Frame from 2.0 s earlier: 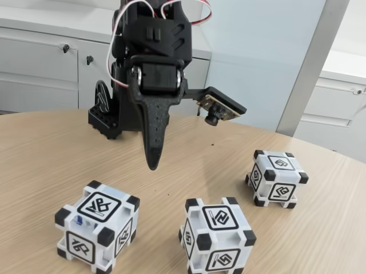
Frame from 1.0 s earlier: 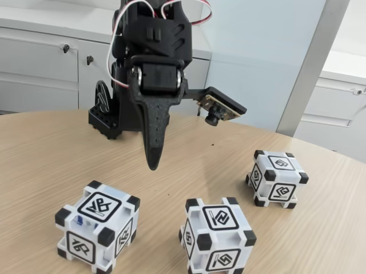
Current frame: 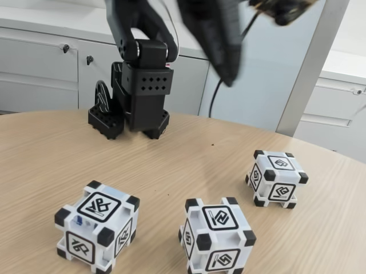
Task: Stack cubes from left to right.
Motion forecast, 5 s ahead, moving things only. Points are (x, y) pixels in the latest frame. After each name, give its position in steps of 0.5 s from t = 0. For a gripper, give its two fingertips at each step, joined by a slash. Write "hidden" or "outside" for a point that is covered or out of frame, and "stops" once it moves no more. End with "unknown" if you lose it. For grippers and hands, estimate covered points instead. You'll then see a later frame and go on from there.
white cube with black corners: (277, 179) (277, 179) (277, 179) (277, 179) (277, 179) (270, 180) (261, 174) (231, 141) (161, 126) (113, 136) (96, 155)
black robot gripper: (228, 83)/(230, 85) (277, 82)/(354, 62) (266, 95)/(349, 83) (243, 133)/(315, 142) (250, 155)/(323, 164) (241, 172)/(295, 188) (238, 164)/(284, 183) (206, 133)/(258, 149) (144, 121)/(180, 136) (104, 133)/(121, 151) (92, 153)/(98, 175)

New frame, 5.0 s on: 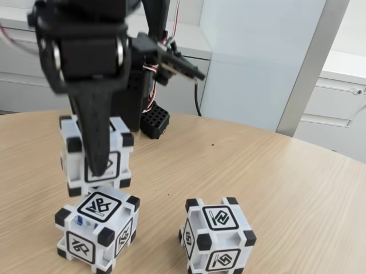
white cube with black corners: (96, 155) (95, 159) (94, 162) (99, 162) (96, 164) (90, 173) (90, 186) stops
black robot gripper: (92, 153)/(98, 175) (91, 157)/(97, 180) (90, 161)/(95, 184) (94, 159)/(99, 182) (91, 161)/(94, 184) (87, 168)/(89, 193) (89, 177)/(98, 227) (95, 128)/(156, 155) (152, 115)/(249, 128) (176, 148)/(299, 145) (171, 203)/(290, 202)

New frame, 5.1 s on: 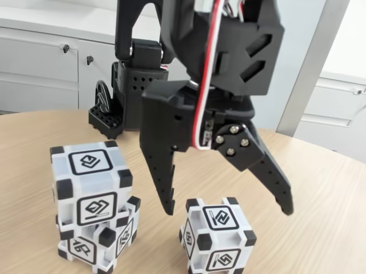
white cube with black corners: (217, 237) (217, 237) (217, 237) (218, 237) (219, 237) (221, 237) (261, 185) (290, 87) (238, 21) (128, 75) (83, 117)
black robot gripper: (170, 214)/(288, 214) (164, 229)/(272, 224) (167, 257)/(268, 252) (180, 256)/(276, 248) (185, 254)/(258, 254) (187, 250)/(255, 260) (215, 192)/(299, 194) (236, 150)/(332, 144) outside (109, 67)/(94, 80) (66, 114)/(42, 133)

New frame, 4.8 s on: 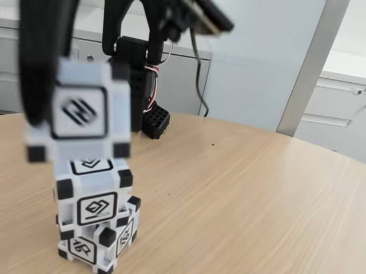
white cube with black corners: (79, 110) (89, 129) (95, 130) (100, 100) (98, 114) (98, 124) (101, 134) stops
black robot gripper: (62, 107)/(35, 124) (72, 124)/(53, 147) (78, 126)/(62, 149) (82, 96)/(66, 112) (81, 110)/(65, 129) (81, 121)/(65, 142) (86, 131)/(74, 157) outside outside outside outside

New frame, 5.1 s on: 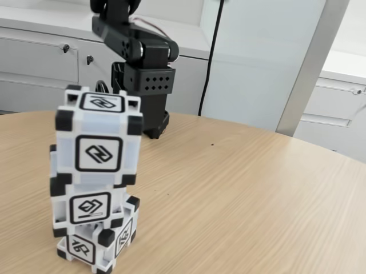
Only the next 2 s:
black robot gripper: outside (210, 143)/(215, 145) (187, 165)/(189, 167) (171, 169)/(173, 171) (170, 169)/(173, 171)

